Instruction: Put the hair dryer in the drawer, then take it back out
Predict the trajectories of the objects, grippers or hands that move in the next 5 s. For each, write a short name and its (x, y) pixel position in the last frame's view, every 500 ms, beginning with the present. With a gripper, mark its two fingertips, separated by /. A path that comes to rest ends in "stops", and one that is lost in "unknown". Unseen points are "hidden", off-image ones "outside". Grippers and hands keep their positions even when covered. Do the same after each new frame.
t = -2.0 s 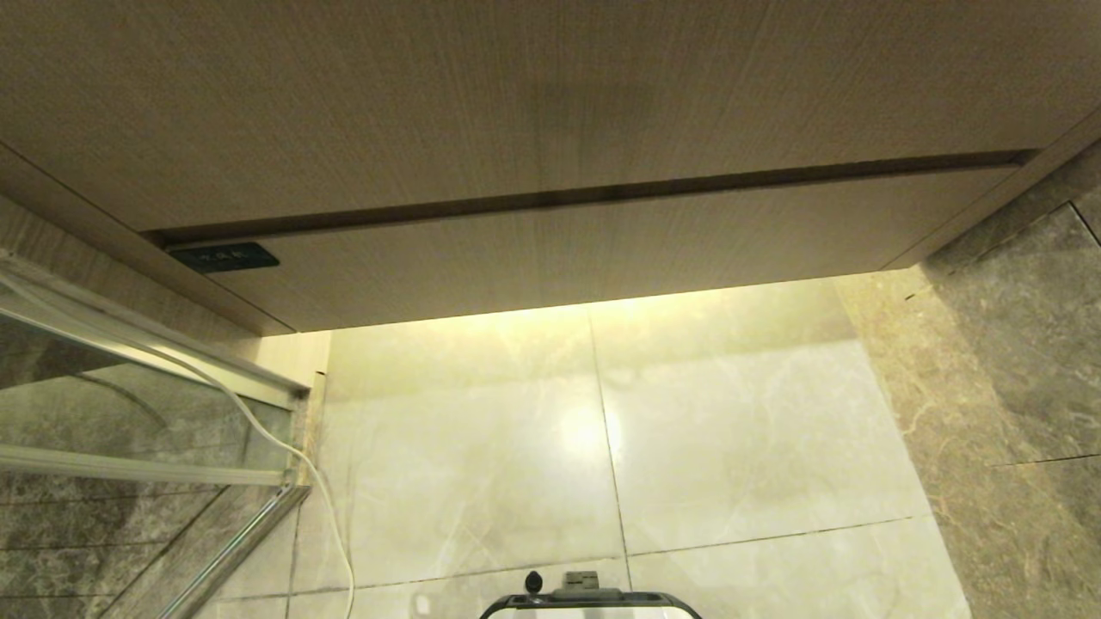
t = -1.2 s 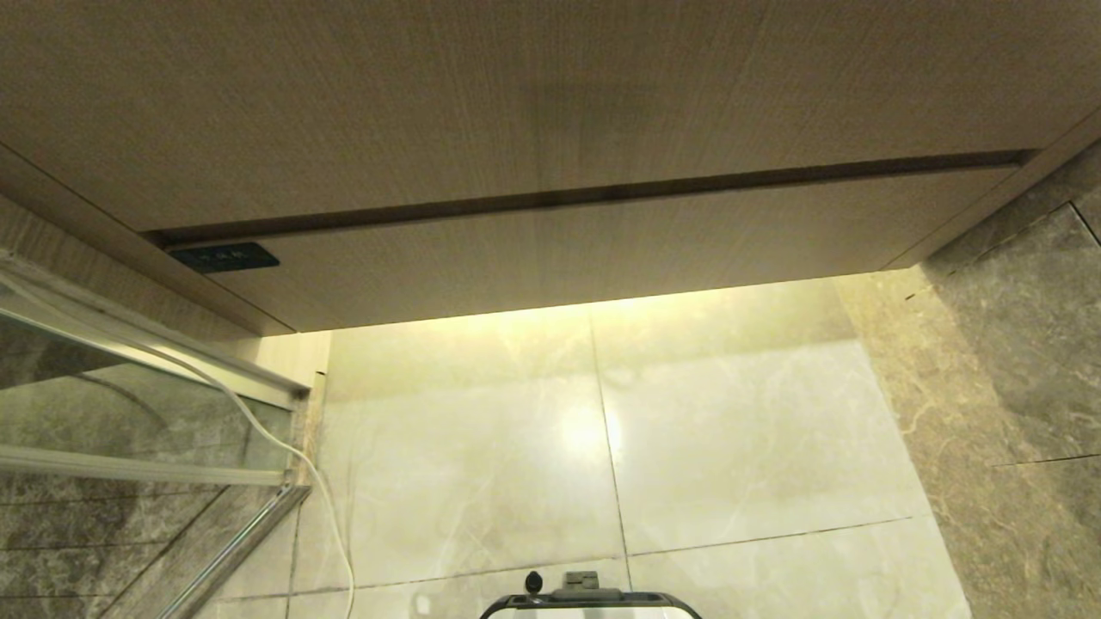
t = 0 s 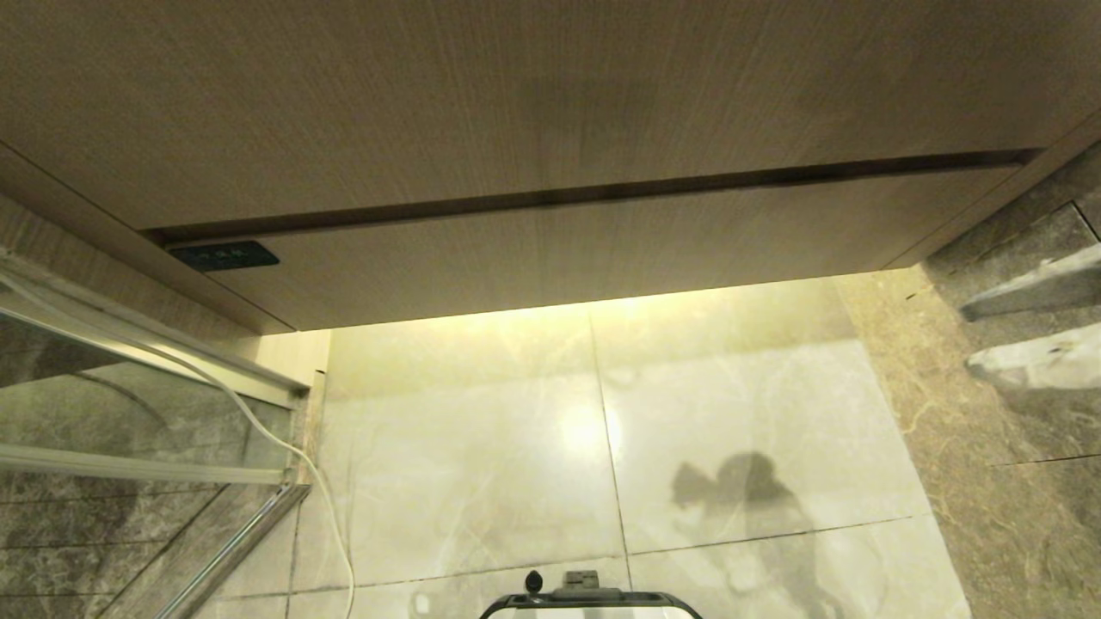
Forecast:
wooden drawer: (595, 246) (595, 246) (595, 246) (595, 246) (595, 246) (596, 250) (596, 254) (597, 260) (599, 299) (602, 333) (604, 338)
robot's right gripper: (973, 361)/(962, 305) (882, 354)/(891, 261) (783, 285)/(815, 184) (745, 276)/(778, 181) (725, 258)/(756, 168) (701, 260)/(732, 175) (694, 271)/(722, 188) (705, 300)/(733, 221) (727, 339)/(756, 260) (777, 387)/(798, 298) (923, 523)/(932, 405)

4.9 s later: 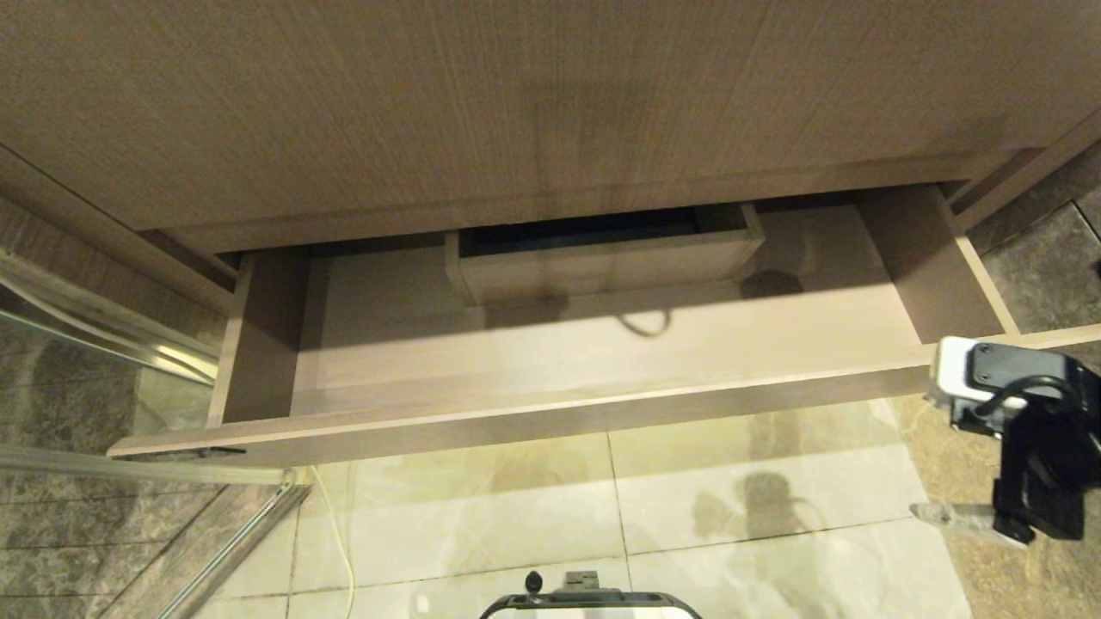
wooden drawer: (604, 337) (605, 346) (606, 354) (607, 370) (609, 388) (611, 398) stops
robot's right gripper: (904, 508)/(912, 394) (1006, 531)/(1060, 417) (1064, 440)/outside outside outside outside outside outside outside stops

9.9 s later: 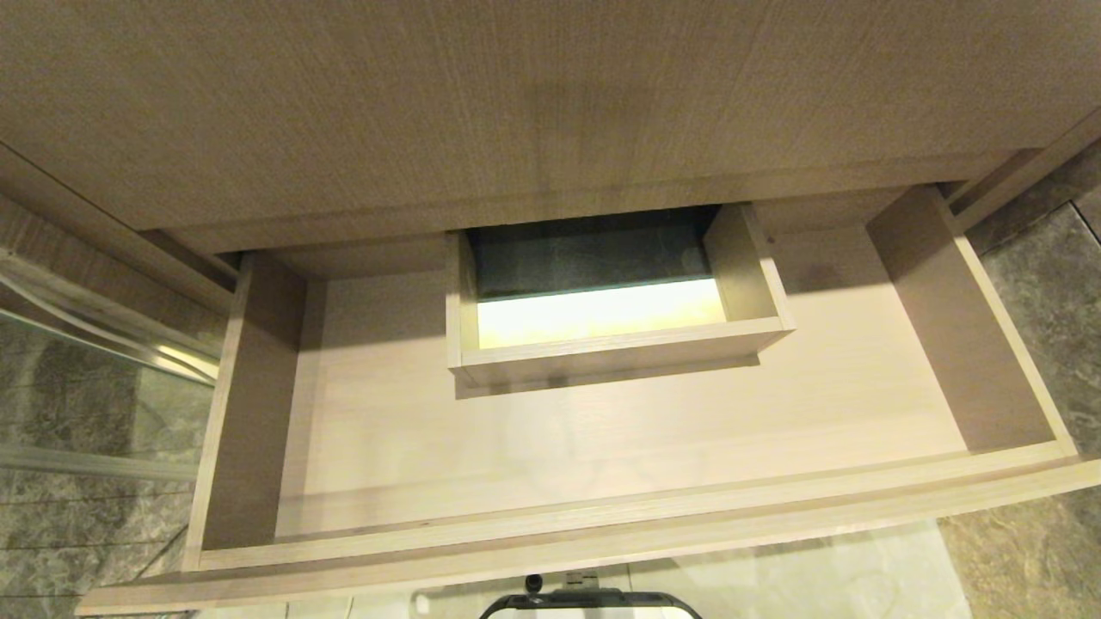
wooden drawer: (611, 399) (611, 399) (611, 399) (611, 399) (616, 403) (622, 411) (665, 422) (729, 439) (771, 456) (761, 451) (673, 426)
white hair dryer with cord: hidden hidden hidden hidden hidden hidden hidden (919, 50) (1028, 89) (1003, 80) (766, 48)

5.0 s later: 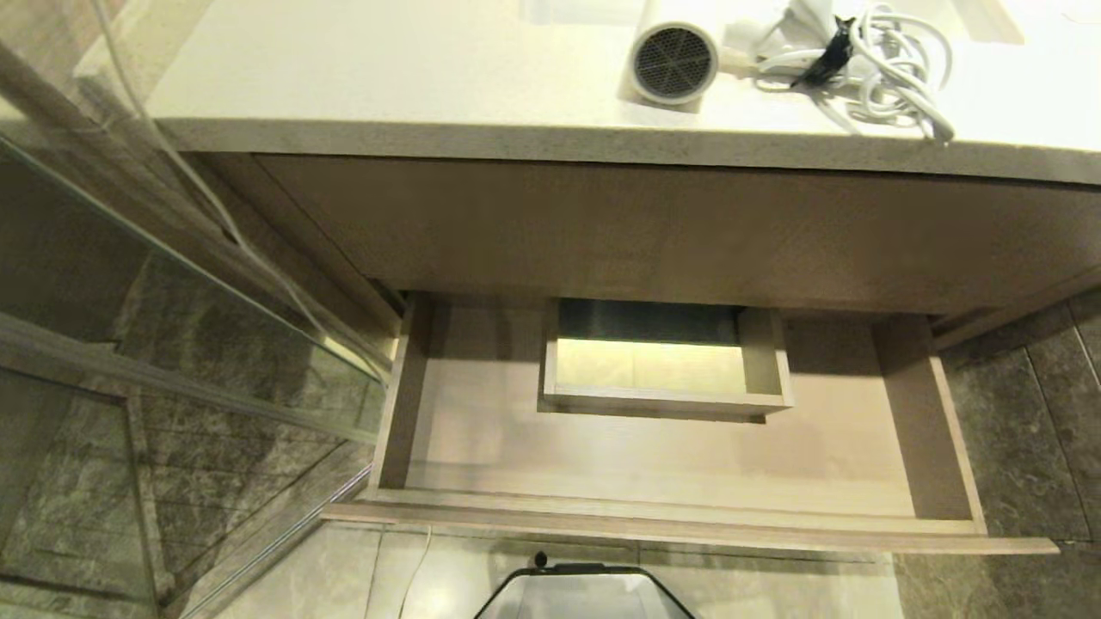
wooden drawer: (673, 426) (691, 437) (712, 447) (746, 460) (759, 465) (705, 448) (673, 440) stops
white hair dryer with cord: (766, 48) (812, 83) (863, 118) (951, 152) (985, 175) (839, 156) (750, 141) stops

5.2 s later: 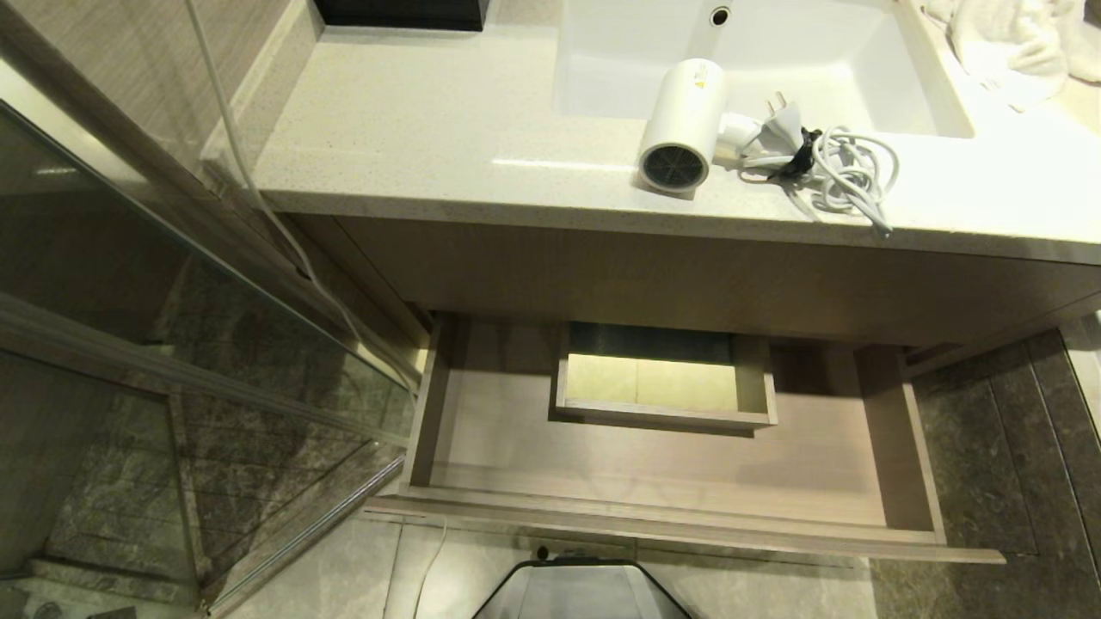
robot's right gripper: outside outside (1089, 156)/(1087, 98) (1003, 240)/(1027, 145) (905, 209)/(935, 108) (865, 194)/(908, 94) (811, 214)/(852, 125) (782, 201)/(826, 116) (800, 228)/(839, 143) (835, 252)/(871, 165) (828, 181)/(881, 88)

